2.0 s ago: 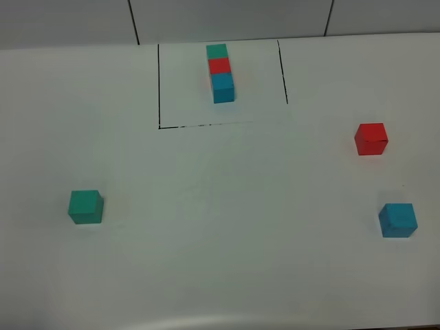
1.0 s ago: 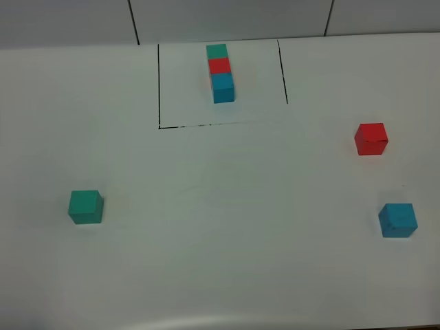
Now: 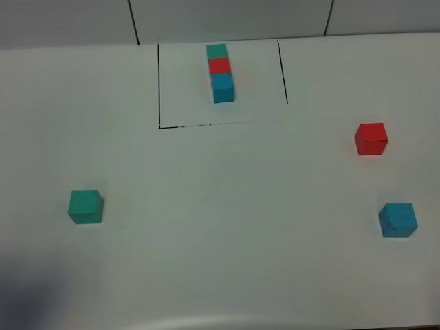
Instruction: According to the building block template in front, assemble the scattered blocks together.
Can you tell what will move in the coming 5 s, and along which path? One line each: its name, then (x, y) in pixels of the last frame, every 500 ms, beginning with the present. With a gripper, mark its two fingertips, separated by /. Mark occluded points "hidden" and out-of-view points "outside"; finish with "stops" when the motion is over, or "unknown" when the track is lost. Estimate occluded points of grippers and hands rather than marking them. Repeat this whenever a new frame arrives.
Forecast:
green cube: (86, 207) (86, 207) (86, 207) (86, 207) (86, 205) (97, 187) (180, 145) (230, 141) (232, 148) stops
left gripper: outside (96, 188)/(73, 190) (102, 198)/(55, 202) (106, 207)/(49, 212) (105, 209)/(59, 211) (109, 195)/(81, 187) (186, 156)/(173, 141) (230, 154)/(227, 134) (230, 163)/(229, 141) (232, 162)/(230, 140) (236, 139)/(228, 124)

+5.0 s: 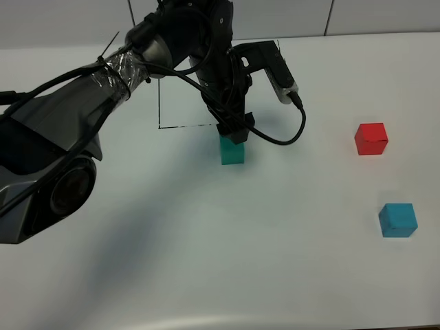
left gripper: (239, 142)/(230, 127) (208, 99)/(197, 86) (155, 67)/(141, 52) (85, 100)/(69, 92) (32, 126)/(14, 122) outside outside outside outside outside outside

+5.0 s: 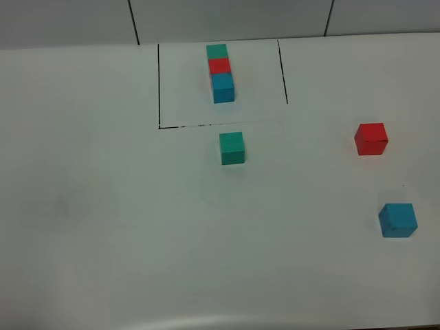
red cube: (371, 139) (371, 139) (371, 139) (371, 139) (371, 139) (367, 139) (340, 138) (287, 137) (277, 141) (267, 145) (257, 147)
right gripper: outside outside outside (359, 131)/(384, 125) (350, 135)/(402, 130) (351, 149)/(392, 141) (336, 149)/(352, 131) (292, 152)/(292, 129) (284, 156)/(282, 134) (275, 160)/(272, 138) (267, 162)/(264, 139)

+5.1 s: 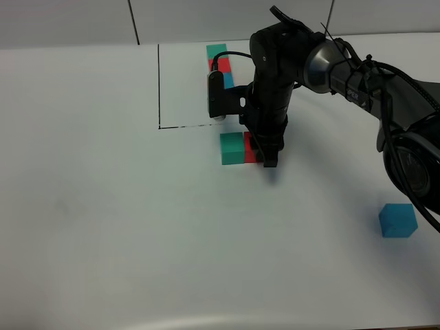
blue cube: (398, 220) (398, 220) (398, 220) (398, 220) (398, 220) (398, 220) (396, 221) (361, 194) (310, 152) (295, 144) (285, 145)
right gripper: (265, 162)/(263, 140) (264, 163)/(262, 140) (272, 158)/(268, 138) (289, 159)/(286, 143) (373, 207)/(389, 199) (376, 226)/(395, 221) (384, 230)/(410, 223) (360, 206)/(377, 192) (320, 167)/(319, 144) (306, 158)/(303, 136) (296, 159)/(293, 137)

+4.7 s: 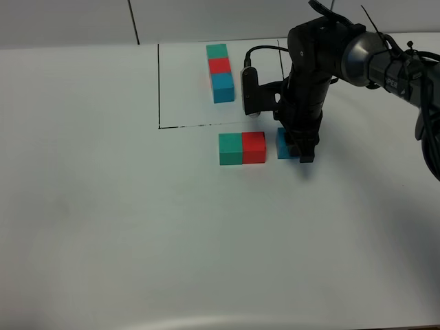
green cube: (230, 149) (230, 150) (229, 150) (229, 150) (229, 150) (229, 150) (229, 150) (229, 150) (229, 150) (228, 148) (233, 139)
red cube: (254, 148) (253, 148) (253, 148) (252, 148) (252, 148) (252, 148) (252, 148) (252, 148) (252, 148) (251, 150) (245, 151)
blue cube: (289, 143) (282, 146) (276, 148) (276, 148) (276, 148) (276, 148) (276, 148) (276, 148) (276, 148) (275, 152) (257, 164)
right gripper: (300, 157)/(297, 135) (293, 160)/(289, 138) (287, 162)/(283, 140) (282, 166)/(279, 147) (293, 159)/(289, 145) (343, 195)/(331, 180) (328, 196)/(318, 178) (293, 186)/(288, 162) (258, 175)/(258, 147) (250, 168)/(253, 141) (234, 161)/(256, 146)

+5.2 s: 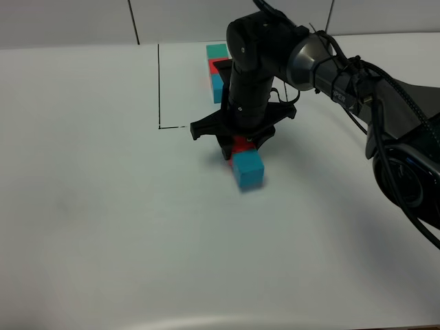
green cube: (235, 135) (236, 140) (235, 142) (232, 144) stops
red cube: (241, 151) (239, 157) (238, 160) (236, 162) stops
blue cube: (247, 170) (243, 176) (241, 180) (241, 182) stops
right gripper: (227, 159)/(257, 148) (226, 163)/(256, 158) (220, 162)/(257, 157) (209, 157)/(260, 148) (205, 148)/(267, 136) (237, 122)/(303, 110) (310, 96)/(377, 93) (406, 124)/(426, 144) outside outside outside

